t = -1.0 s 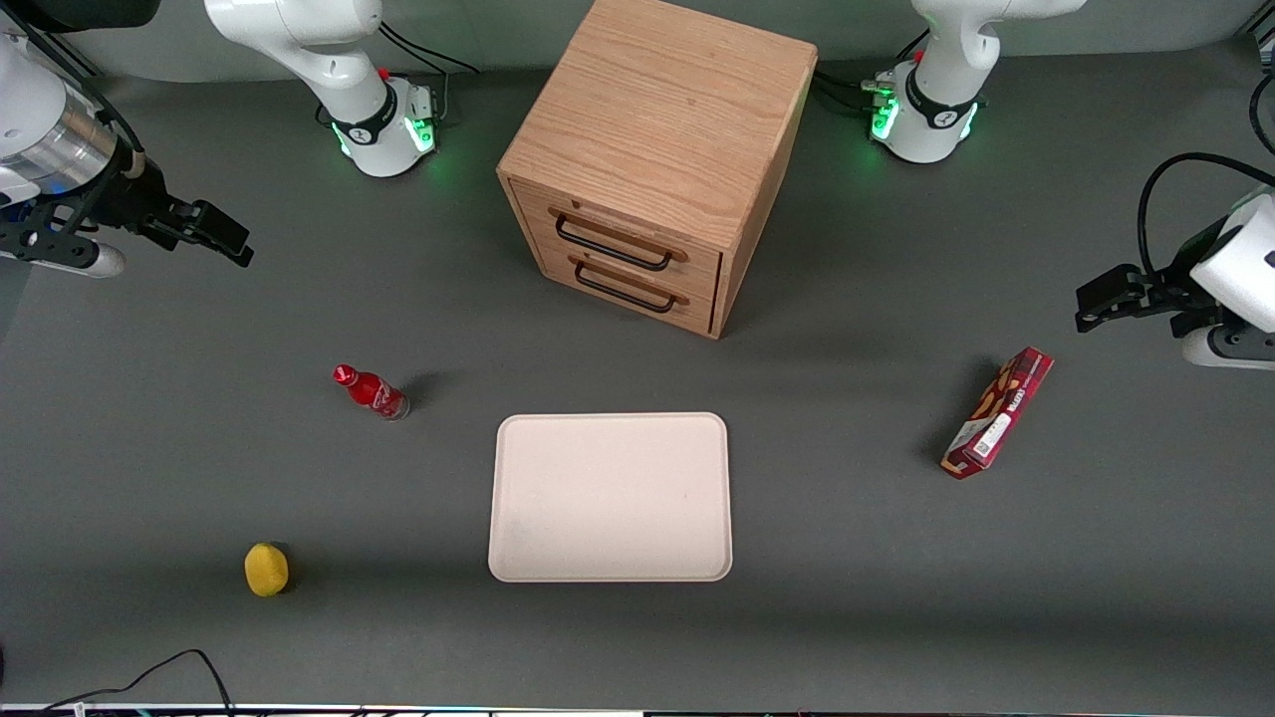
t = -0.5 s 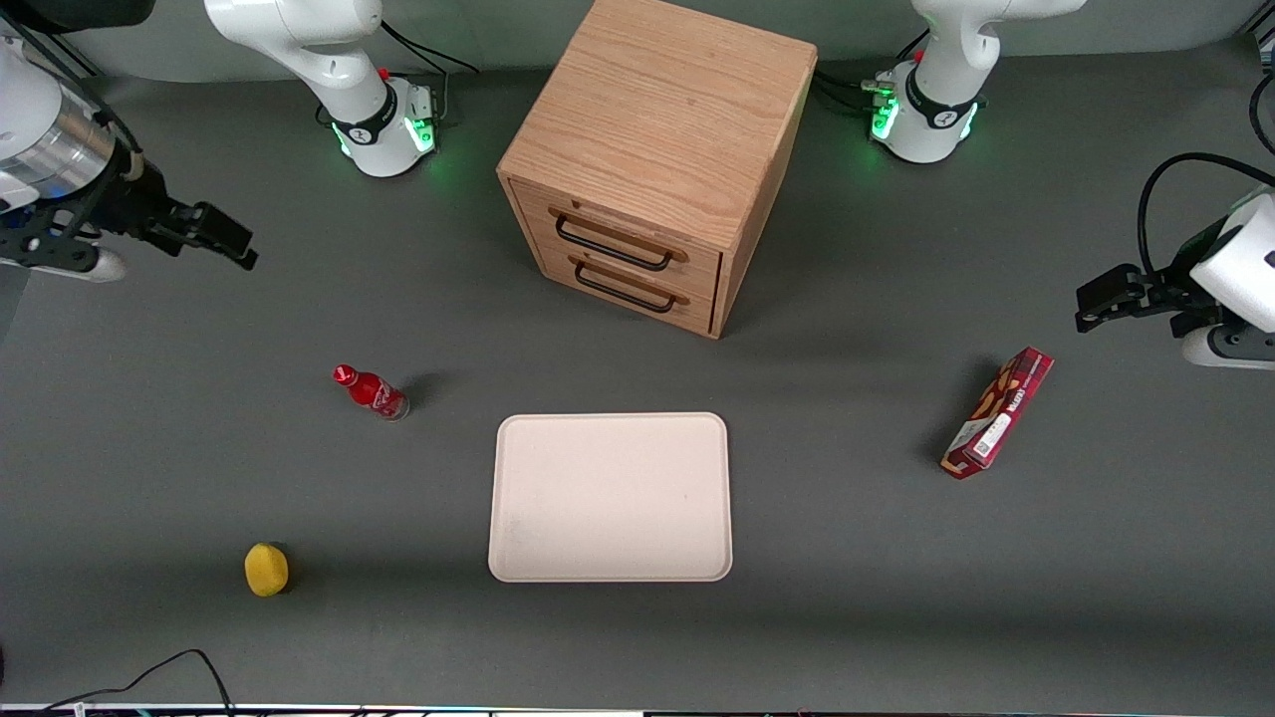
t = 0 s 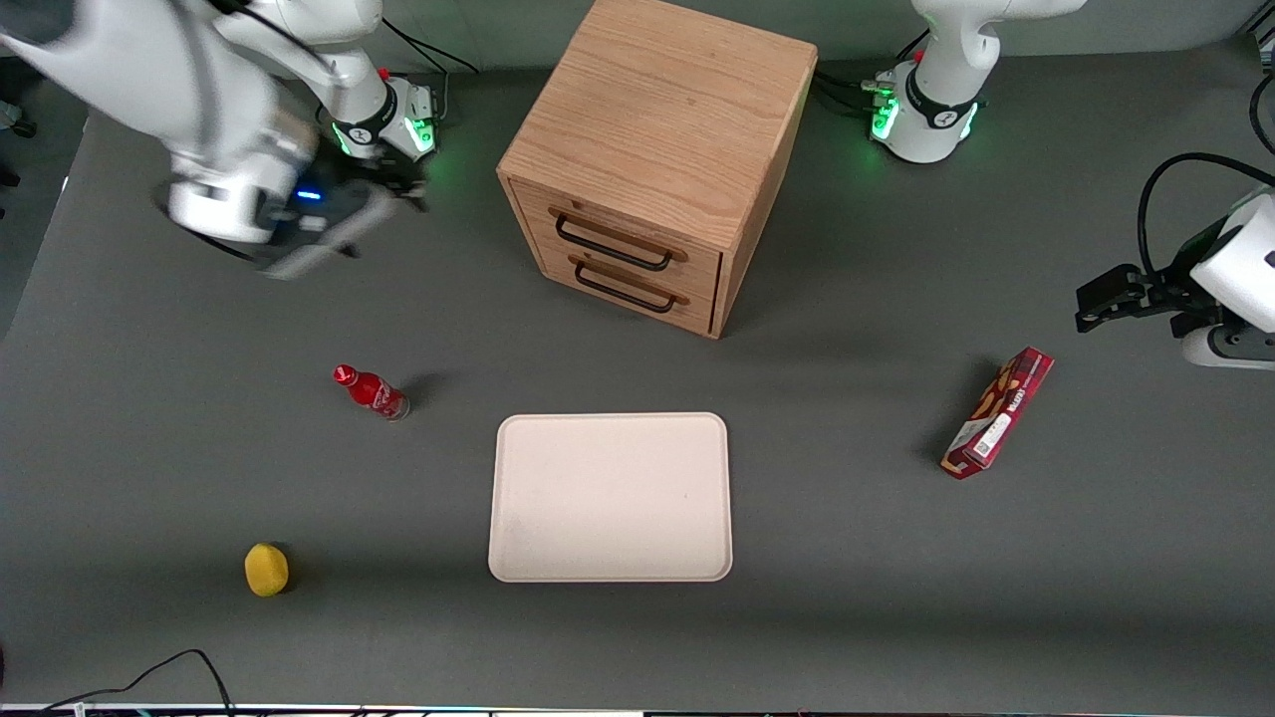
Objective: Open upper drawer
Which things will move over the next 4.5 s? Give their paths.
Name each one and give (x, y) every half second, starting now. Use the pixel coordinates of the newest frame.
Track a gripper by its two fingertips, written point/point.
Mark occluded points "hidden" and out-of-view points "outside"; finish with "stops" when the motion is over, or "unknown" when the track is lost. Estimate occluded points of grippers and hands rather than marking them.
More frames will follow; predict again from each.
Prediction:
wooden upper drawer with black handle: (640, 177) (640, 177) (640, 177) (640, 177) (637, 182) (632, 194) (608, 244) (581, 303) (576, 315) (576, 315)
gripper: (354, 249)/(418, 208) (523, 294)/(564, 242) (577, 303)/(613, 252) (591, 291)/(624, 239) (585, 298)/(619, 248) (578, 319)/(612, 268) (537, 384)/(576, 336) (475, 444)/(515, 393) (393, 435)/(449, 377) (79, 286)/(171, 287)

